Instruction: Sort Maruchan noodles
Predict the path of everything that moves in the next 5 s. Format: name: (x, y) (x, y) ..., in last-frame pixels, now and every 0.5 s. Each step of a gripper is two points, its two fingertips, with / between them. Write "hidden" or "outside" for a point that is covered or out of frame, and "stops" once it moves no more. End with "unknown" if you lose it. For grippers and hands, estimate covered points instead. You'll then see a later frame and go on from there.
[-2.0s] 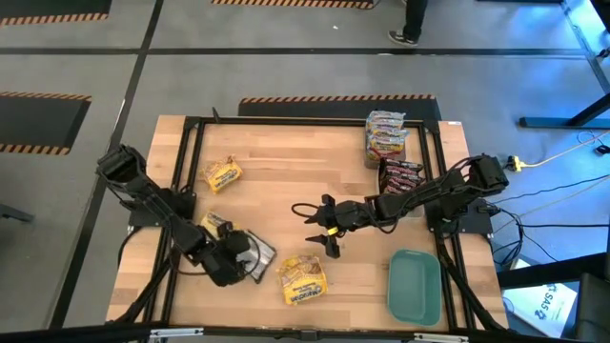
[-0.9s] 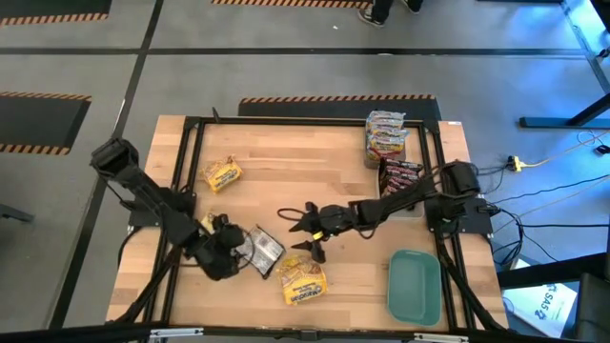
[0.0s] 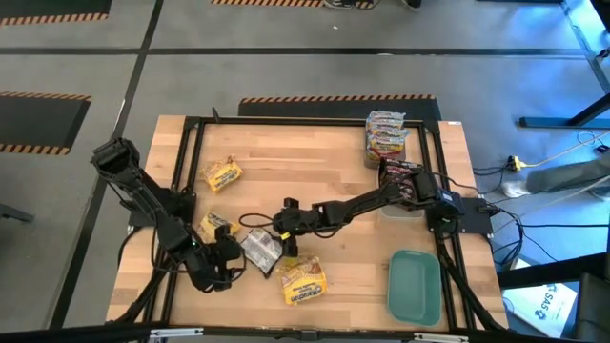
black and silver snack packet: (261, 252) (261, 252) (261, 252) (266, 250) (266, 250) (269, 255) (272, 260) (277, 255) stops
robot's left gripper: (245, 251)/(246, 269) (251, 252)/(248, 269) (249, 254)/(246, 272) (255, 248)/(254, 265) (259, 245)/(259, 262) (262, 246)/(261, 263) (260, 250)/(258, 268) (261, 249)/(259, 266) (274, 243)/(272, 258) (276, 244)/(276, 255) (276, 251)/(276, 261)
robot's right gripper: (272, 238)/(273, 224) (275, 237)/(276, 223) (269, 247)/(271, 235) (273, 249)/(279, 239) (269, 251)/(275, 241) (270, 252)/(272, 248) (274, 253)/(274, 251) (282, 240)/(282, 239) (282, 243)/(281, 243) (280, 242)/(279, 242) (284, 229)/(282, 230)

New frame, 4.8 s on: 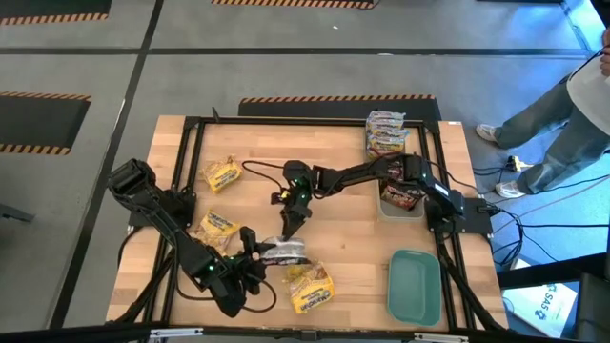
black and silver snack packet: (285, 252) (274, 252) (252, 212) (266, 204) (278, 197) (282, 197) (282, 197) (282, 197) (286, 195) (316, 189) (357, 191)
robot's left gripper: (276, 246)/(277, 255) (264, 245)/(266, 255) (240, 212)/(245, 220) (252, 193)/(257, 201) (273, 193)/(275, 201) (276, 193)/(278, 202) (279, 193)/(281, 202) (281, 193)/(283, 201) stops
robot's right gripper: (285, 239)/(283, 240) (281, 208)/(278, 208) (269, 181)/(266, 176) (298, 174)/(297, 164) (299, 196)/(297, 185) (286, 196)/(285, 184) (284, 202)/(284, 190) (285, 203)/(284, 192) (285, 198)/(285, 191) (315, 186)/(315, 180) (357, 191)/(358, 185)

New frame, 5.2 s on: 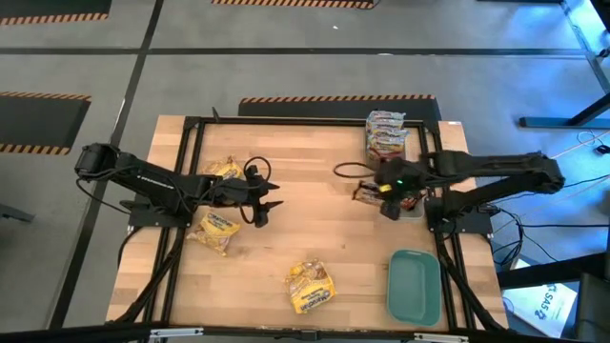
black and silver snack packet: (373, 194) (385, 199) (397, 204) (400, 207) stops
robot's left gripper: (280, 188)/(283, 201) (280, 187)/(283, 201) (280, 187)/(284, 200) (281, 189)/(284, 202) (283, 198)/(285, 211) (285, 229)/(286, 242) (277, 262)/(277, 275) (283, 286)/(283, 301) (295, 285)/(295, 299) (298, 287)/(298, 301) (290, 287)/(291, 299)
robot's right gripper: (375, 197)/(376, 191) (401, 201)/(403, 196) (394, 205)/(397, 200) (395, 209)/(403, 196) (374, 208)/(382, 193) (341, 253)/(341, 234) (338, 282)/(339, 264) (333, 294)/(334, 275) (330, 293)/(330, 275) (325, 293)/(326, 274) (324, 291)/(324, 272)

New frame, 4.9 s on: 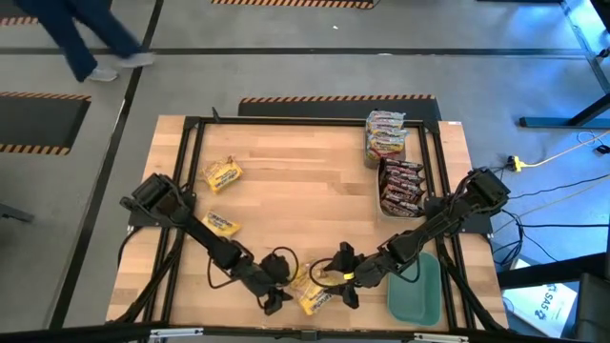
yellow Maruchan noodle packet: (316, 290) (316, 290) (315, 290) (311, 289) (310, 288) (309, 288) (305, 285) (301, 283) stops
yellow Maruchan noodle packet: (311, 282) (311, 282) (311, 282) (311, 282) (311, 280) (311, 279) (312, 276) (313, 274) (313, 274) stops
robot's left gripper: (290, 286)/(292, 299) (292, 283)/(294, 296) (294, 281)/(296, 294) (292, 282)/(295, 295) (294, 282)/(296, 295) (295, 281)/(297, 295) (293, 282)/(294, 296) (291, 275)/(292, 290) (290, 277)/(289, 295) (294, 262)/(296, 279) (294, 261)/(296, 280)
robot's right gripper: (323, 291)/(324, 272) (331, 290)/(332, 271) (327, 294)/(330, 276) (319, 300)/(321, 282) (313, 294)/(316, 276) (311, 290)/(314, 277) (312, 287)/(313, 283) stops

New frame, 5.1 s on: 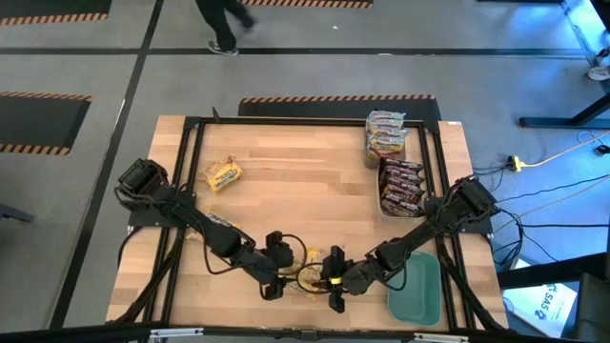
yellow Maruchan noodle packet: (302, 279) (303, 278) (304, 278) (303, 280) (300, 287) (295, 287) (296, 278) (303, 268) (307, 263) (333, 265) (377, 268)
robot's left gripper: (295, 260)/(296, 279) (298, 256)/(297, 276) (296, 261)/(295, 277) (294, 268)/(294, 281) (290, 275)/(289, 287) (286, 275)/(285, 287) (283, 264)/(282, 277) (290, 254)/(290, 267) (291, 252)/(292, 265) (270, 243)/(270, 260) (264, 249)/(265, 265)
robot's right gripper: (312, 284)/(312, 280) (311, 281)/(311, 277) (305, 279)/(305, 274) (300, 283)/(299, 278) (306, 290)/(304, 272) (326, 289)/(325, 269) (315, 293)/(315, 272) (305, 281)/(308, 259) (299, 270)/(300, 258) (302, 269)/(303, 260) (349, 276)/(350, 268)

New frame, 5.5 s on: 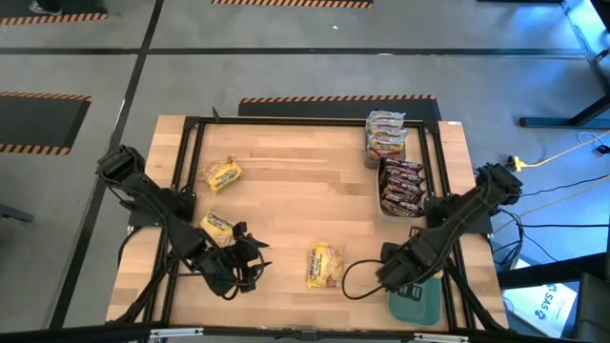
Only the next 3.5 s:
robot's left gripper: (269, 246)/(271, 262) (269, 246)/(272, 262) (270, 246)/(272, 262) (274, 250)/(275, 266) (274, 250)/(275, 266) (274, 250)/(275, 266) (275, 247)/(277, 263) (292, 260)/(294, 275)
robot's right gripper: (415, 271)/(416, 264) (415, 275)/(417, 268) (415, 269)/(417, 262) (417, 271)/(421, 257) (416, 259)/(420, 247) (424, 265)/(429, 253) (421, 265)/(426, 253) (342, 256)/(345, 243)

